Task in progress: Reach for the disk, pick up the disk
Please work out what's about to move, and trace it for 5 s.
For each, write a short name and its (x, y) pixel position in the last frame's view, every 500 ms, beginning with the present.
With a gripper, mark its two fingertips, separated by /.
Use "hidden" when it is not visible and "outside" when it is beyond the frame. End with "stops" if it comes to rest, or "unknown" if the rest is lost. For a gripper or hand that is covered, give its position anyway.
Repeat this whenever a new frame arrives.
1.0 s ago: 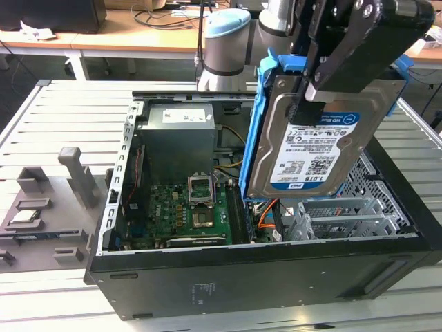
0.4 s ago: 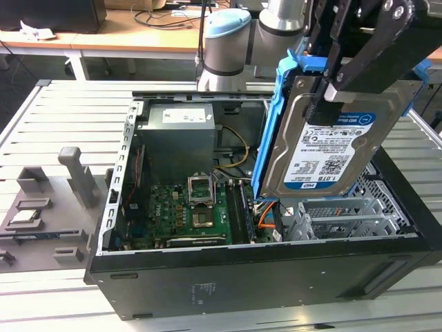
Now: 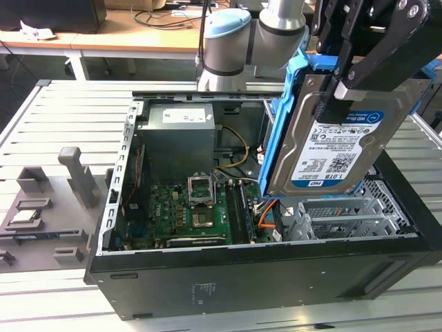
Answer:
hard disk in blue caddy: (341, 127) (346, 127) (350, 132) (354, 136) (357, 139) (364, 145) (366, 148) (367, 152) (367, 155) (369, 157) (375, 156)
black Robotiq gripper: (331, 121)/(327, 109) (336, 122)/(332, 111) (340, 127)/(337, 116) (345, 132)/(341, 120) (349, 136)/(345, 124) (357, 142)/(353, 131) (360, 146)/(355, 134) (361, 149)/(357, 138) (361, 153)/(357, 141) (364, 155)/(360, 143) (370, 154)/(366, 142)

